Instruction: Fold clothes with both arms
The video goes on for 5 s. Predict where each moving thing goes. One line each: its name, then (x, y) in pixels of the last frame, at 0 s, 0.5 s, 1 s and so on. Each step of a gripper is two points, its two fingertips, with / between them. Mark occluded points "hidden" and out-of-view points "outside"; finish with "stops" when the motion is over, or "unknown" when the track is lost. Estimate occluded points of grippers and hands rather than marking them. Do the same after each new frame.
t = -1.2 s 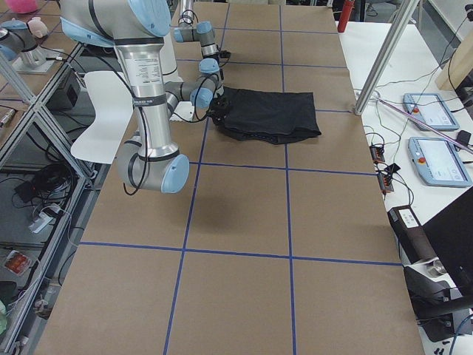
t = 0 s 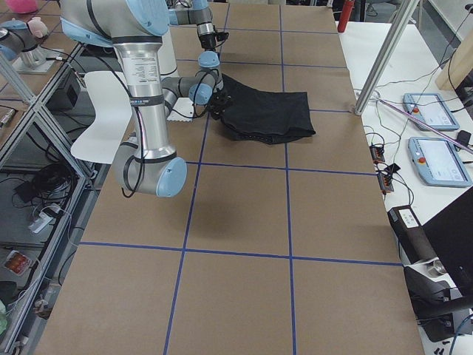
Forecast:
black garment: (264, 114) (267, 114) (274, 115) (281, 116) (285, 116) stops
robot's left gripper: (215, 75)/(215, 75) (222, 65)/(222, 65) (252, 68)/(253, 68) (286, 74)/(287, 74) (307, 75)/(315, 74) (305, 72)/(314, 71) (298, 62)/(303, 63) (290, 46)/(289, 51) (289, 21)/(283, 27) (287, 2)/(280, 8) outside/(282, 3)
robot's right gripper: (221, 116)/(220, 116) (231, 111)/(230, 111) (256, 109)/(255, 110) (285, 116)/(284, 117) (317, 116)/(311, 120) (328, 109)/(315, 118) (308, 116)/(299, 128) (297, 142)/(294, 157) (298, 178)/(301, 197) (296, 201)/(302, 224) (281, 207)/(285, 232)

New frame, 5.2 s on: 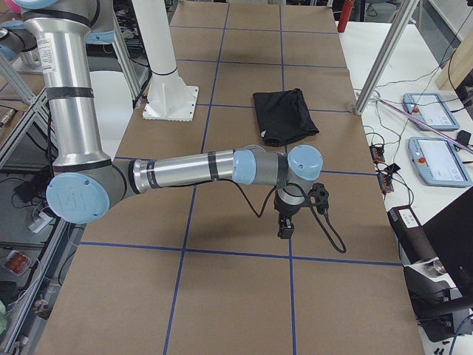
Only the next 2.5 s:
robot's right gripper: (277, 210)/(280, 235) (272, 211)/(275, 236) (272, 210)/(275, 235) (266, 212)/(269, 237) (261, 217)/(262, 243) (262, 215)/(264, 241)

